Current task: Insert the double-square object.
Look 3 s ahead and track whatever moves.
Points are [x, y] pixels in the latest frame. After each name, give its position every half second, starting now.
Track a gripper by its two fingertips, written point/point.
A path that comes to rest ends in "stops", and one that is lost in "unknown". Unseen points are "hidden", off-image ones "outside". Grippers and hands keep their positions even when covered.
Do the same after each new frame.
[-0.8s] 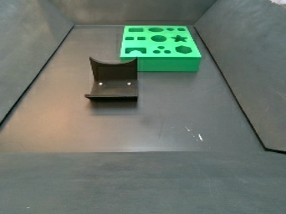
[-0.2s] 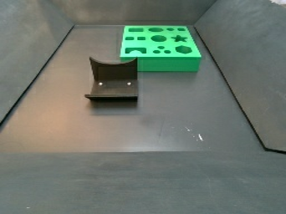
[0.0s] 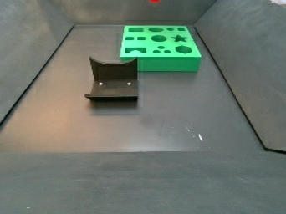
red double-square peg: [155, 0] [152, 8] [148, 10] [144, 14] [138, 22] [135, 24] [138, 33]
robot gripper: outside outside outside [145, 10]/[143, 8] [137, 20]/[138, 17] [134, 23]/[135, 21] [137, 33]/[137, 30]

